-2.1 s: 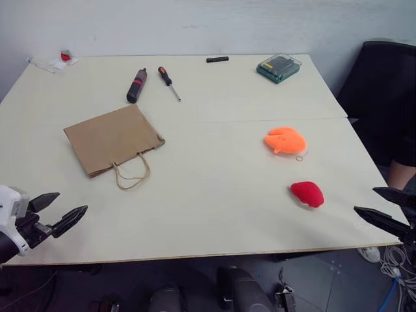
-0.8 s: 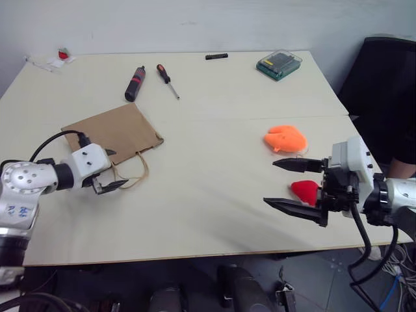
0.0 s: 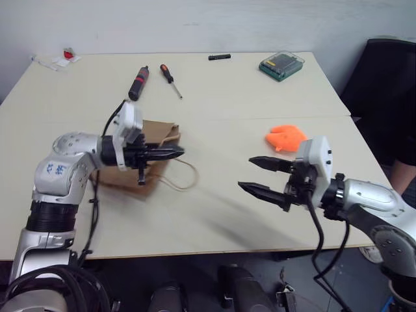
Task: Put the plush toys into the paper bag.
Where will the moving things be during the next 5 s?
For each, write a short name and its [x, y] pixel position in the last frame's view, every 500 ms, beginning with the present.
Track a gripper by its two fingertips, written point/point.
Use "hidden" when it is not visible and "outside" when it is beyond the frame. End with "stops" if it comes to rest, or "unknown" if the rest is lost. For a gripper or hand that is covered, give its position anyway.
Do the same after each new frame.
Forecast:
brown paper bag: [136, 159] [160, 175] [167, 179] [165, 176] [164, 177] [170, 178] [177, 177] [177, 176] [176, 177] [173, 175] [171, 172]
orange plush toy: [287, 139] [282, 137] [280, 136] [278, 135] [273, 134] [274, 135] [279, 136] [279, 136] [279, 136] [272, 133] [265, 130]
left gripper: [183, 150]/[185, 152] [204, 154]/[205, 157] [213, 153]/[213, 156] [217, 129]/[217, 132] [229, 151]/[229, 154] [224, 138]/[224, 141] [218, 122]/[218, 125] [215, 134]/[215, 138] [213, 136]/[213, 140] [206, 133]/[206, 136] [199, 129]/[199, 132]
right gripper: [248, 159]/[238, 183] [205, 167]/[201, 178] [170, 176]/[169, 182] [158, 185]/[159, 192] [151, 190]/[154, 199] [149, 187]/[152, 198] [170, 183]/[172, 191] [227, 176]/[225, 180] [297, 150]/[283, 162] [282, 142]/[273, 151] [268, 133]/[263, 139]

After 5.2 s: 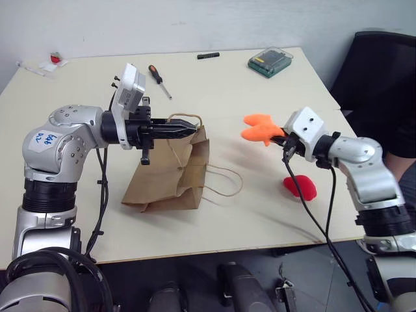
brown paper bag: [170, 172] [166, 173] [161, 175] [160, 172] [163, 170] [167, 171] [166, 172] [163, 173] [157, 174] [154, 175] [157, 173]
orange plush toy: [263, 129] [212, 155] [174, 179] [175, 176] [179, 174] [181, 176] [179, 179] [177, 180] [173, 180] [170, 180] [173, 177]
red plush toy: [300, 187] [300, 187] [300, 187] [299, 186] [301, 188] [304, 189] [301, 186] [236, 166] [186, 157] [179, 157] [179, 157]
left gripper: [196, 127]/[196, 131] [206, 129]/[206, 132] [218, 128]/[218, 131] [212, 124]/[212, 127] [203, 125]/[203, 128] [192, 129]/[192, 132] [183, 128]/[183, 131] [187, 126]/[187, 130] [192, 128]/[192, 132] stops
right gripper: [262, 130]/[259, 135] [211, 153]/[210, 160] [169, 174]/[170, 183] [175, 161]/[173, 186] [224, 144]/[212, 175] [283, 160]/[268, 177] [296, 181]/[289, 187] [232, 164]/[229, 169] [179, 156]/[177, 161] [169, 153]/[166, 163] [207, 160]/[195, 172]

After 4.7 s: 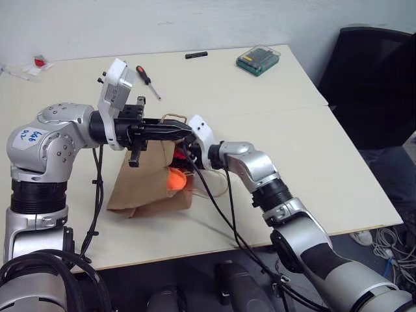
brown paper bag: [153, 175] [159, 172] [159, 172] [159, 172] [174, 164] [193, 154] [209, 146] [215, 146] [213, 144] [210, 143] [223, 152]
orange plush toy: [170, 179] [176, 176] [176, 175] [176, 175] [186, 167] [200, 156] [211, 146] [218, 148] [215, 145] [212, 142] hidden
red plush toy: [178, 156] [180, 158] [181, 158] [181, 158] [191, 150] [206, 141] [216, 133] [221, 133] [219, 132] [216, 131] hidden
left gripper: [192, 129]/[192, 132] [189, 132]/[189, 135] [190, 133]/[190, 136] [189, 133]/[189, 136] [193, 119]/[193, 122] [197, 101]/[197, 104] [203, 86]/[204, 89] [185, 93]/[193, 108] [185, 119]/[198, 141] [200, 152]/[215, 176] [205, 154]/[219, 170]
right gripper: [168, 151]/[164, 163] [232, 165]/[215, 178] [213, 176]/[213, 178] [229, 181]/[229, 183] [237, 151]/[236, 154] [242, 115]/[240, 118] [244, 93]/[241, 97] [259, 111]/[245, 125] [244, 140]/[236, 149] [213, 167]/[212, 170] [247, 170]/[240, 181]

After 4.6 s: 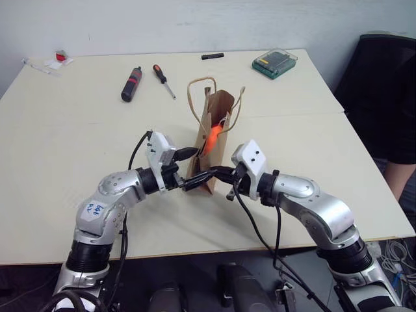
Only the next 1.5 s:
brown paper bag: [210, 143] [226, 154] [242, 165] [252, 170]
left gripper: [199, 150]/[217, 171] [206, 155]/[219, 169] [214, 160]/[221, 167] [211, 158]/[216, 169]
right gripper: [210, 168]/[209, 171] [257, 171]/[248, 183] [303, 173]/[286, 196] [332, 174]/[309, 203]

